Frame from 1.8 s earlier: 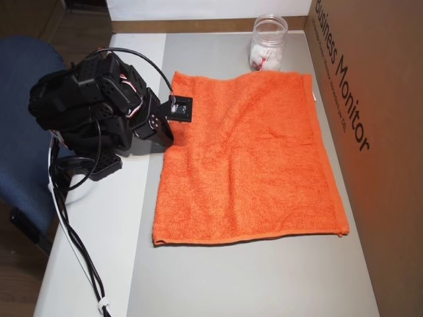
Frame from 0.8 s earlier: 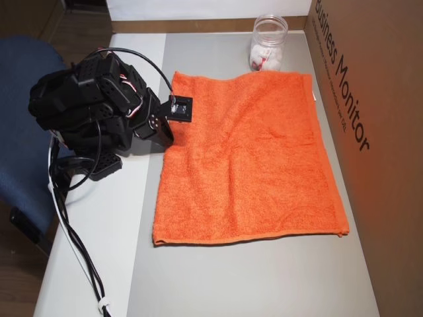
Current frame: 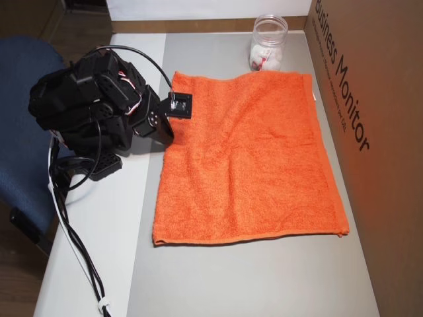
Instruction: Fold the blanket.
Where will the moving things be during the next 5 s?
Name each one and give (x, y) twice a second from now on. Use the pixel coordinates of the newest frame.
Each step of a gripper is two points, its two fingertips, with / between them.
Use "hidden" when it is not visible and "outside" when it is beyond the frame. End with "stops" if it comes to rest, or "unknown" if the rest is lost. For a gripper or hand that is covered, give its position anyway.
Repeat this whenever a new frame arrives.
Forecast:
black robot gripper: (170, 144)/(174, 139) (174, 127)/(177, 122) (174, 133)/(177, 128) (164, 154)/(169, 150) (152, 175)/(160, 171) (140, 209)/(158, 198) (142, 235)/(161, 219) (149, 242)/(165, 230) (154, 241)/(169, 229) (158, 240)/(170, 228) (161, 238)/(170, 227)

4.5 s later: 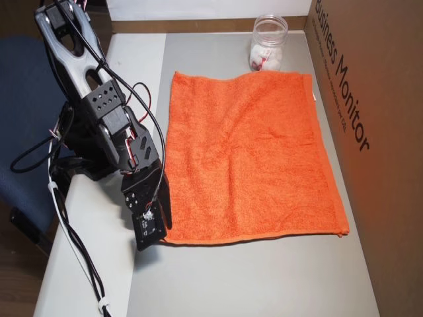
orange towel: (246, 158) (246, 158) (248, 161) (252, 157) (262, 152) (266, 148) (269, 146) (272, 141) (273, 132) (275, 129) (275, 135)
black robot gripper: (158, 240)/(170, 228) (161, 238)/(170, 228) (164, 227)/(172, 222) (170, 194)/(178, 192) (189, 157)/(196, 152) (215, 129)/(221, 122) (244, 102)/(247, 94) (267, 74)/(269, 66) (284, 46)/(286, 40) (293, 34)/(294, 29) (289, 41)/(289, 34)

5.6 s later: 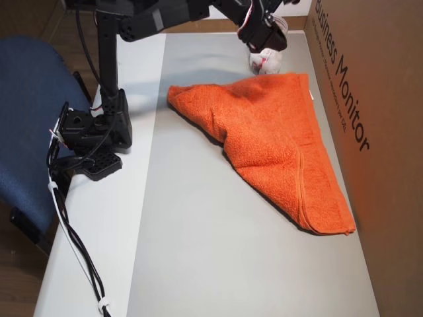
black robot gripper: (285, 48)/(284, 40) (256, 75)/(259, 63) (252, 98)/(254, 85) (256, 109)/(258, 95) (262, 115)/(263, 101) (266, 118)/(267, 104) (268, 121)/(269, 107) (268, 120)/(268, 107) (267, 118)/(266, 104) (269, 120)/(266, 108) (265, 116)/(264, 105)

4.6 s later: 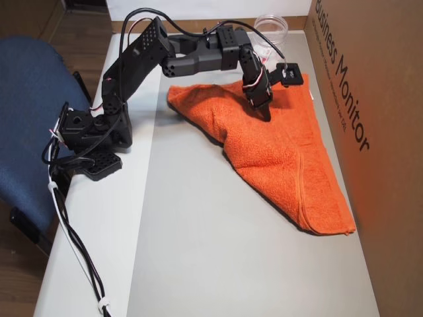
orange towel: (275, 143) (275, 142) (274, 142) (275, 142) (274, 134) (275, 141) stops
black robot gripper: (269, 121)/(266, 108) (264, 114)/(263, 105) (258, 108)/(259, 101) (260, 98)/(262, 92) (287, 68)/(290, 63) (293, 61)/(291, 54) (281, 76)/(279, 68) (270, 90)/(267, 80) (267, 92)/(265, 83) (265, 100)/(263, 89) (268, 107)/(261, 90)

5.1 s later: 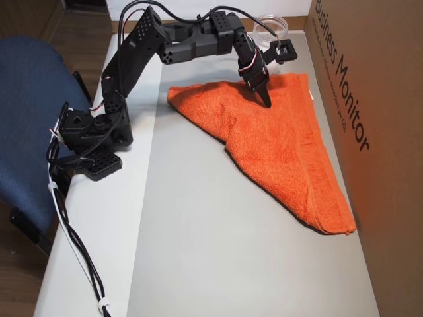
orange towel: (275, 141) (275, 141) (275, 141) (277, 139) (286, 127) (286, 133) stops
black robot gripper: (269, 108)/(261, 90) (270, 108)/(260, 91) (269, 107)/(263, 96) (271, 101)/(269, 95) (294, 63)/(293, 57) (281, 59)/(277, 53) (275, 65)/(270, 58) (245, 70)/(243, 61) (207, 76)/(210, 64) (186, 80)/(193, 73) (180, 82)/(189, 85)

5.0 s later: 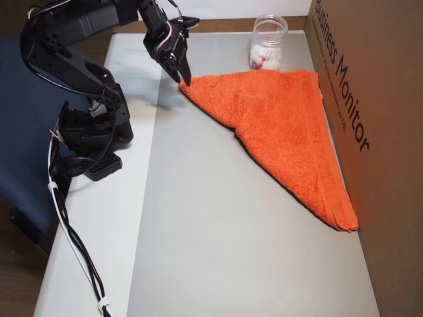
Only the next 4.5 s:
orange towel: (286, 133) (286, 133) (286, 133) (286, 133) (286, 133) (286, 133) (286, 133) (286, 133) (281, 133) (264, 134)
black robot gripper: (180, 83)/(189, 86) (175, 88)/(185, 87) (173, 91)/(183, 86) (177, 89)/(187, 83) (177, 92)/(188, 86) (180, 93)/(194, 83) (178, 96)/(192, 86) (183, 87)/(190, 81) (177, 80)/(183, 74) (166, 62)/(171, 58)

